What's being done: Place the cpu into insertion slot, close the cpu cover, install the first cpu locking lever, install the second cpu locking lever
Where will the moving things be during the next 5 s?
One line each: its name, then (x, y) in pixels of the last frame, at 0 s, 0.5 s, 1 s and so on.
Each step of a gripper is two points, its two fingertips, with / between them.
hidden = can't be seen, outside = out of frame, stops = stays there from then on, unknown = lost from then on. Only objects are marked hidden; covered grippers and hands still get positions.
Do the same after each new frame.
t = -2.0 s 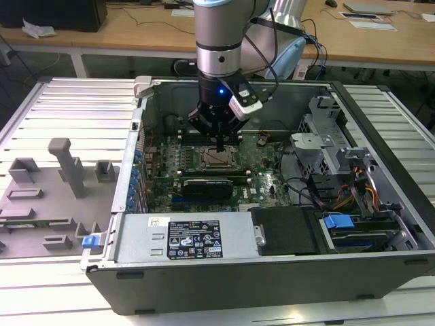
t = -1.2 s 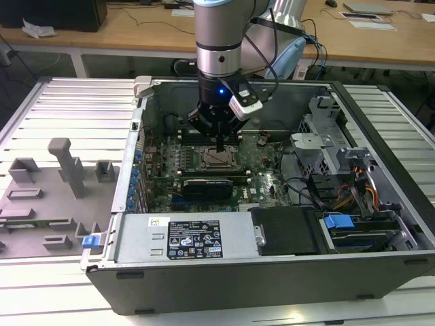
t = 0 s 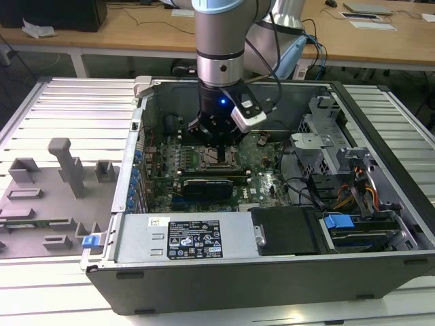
gripper: (222, 161)/(222, 161) (222, 163)/(222, 163) (215, 163)/(215, 163) (214, 161)/(213, 161) (213, 164)/(213, 164) (212, 164)/(212, 164) (211, 165)/(211, 165) (210, 165)/(209, 165) (208, 166)/(207, 166) stops

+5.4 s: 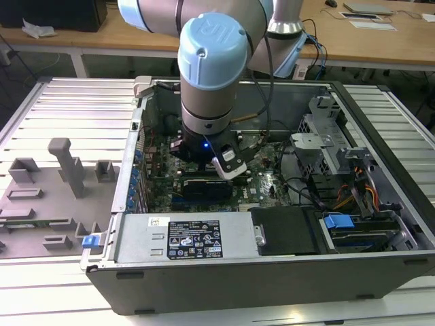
gripper: (203, 168)/(202, 168) (200, 168)/(200, 168) (200, 168)/(200, 168) (200, 168)/(200, 168) (200, 168)/(200, 168) (200, 166)/(200, 166) (201, 165)/(201, 165) (207, 166)/(207, 166) (214, 166)/(213, 166) (218, 166)/(217, 166) (218, 161)/(218, 161)

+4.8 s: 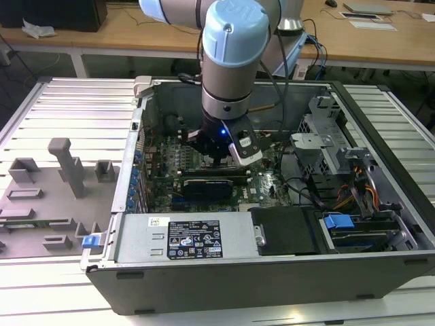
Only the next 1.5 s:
gripper: (218, 163)/(218, 163) (218, 159)/(218, 159) (219, 155)/(218, 155) (219, 152)/(219, 152)

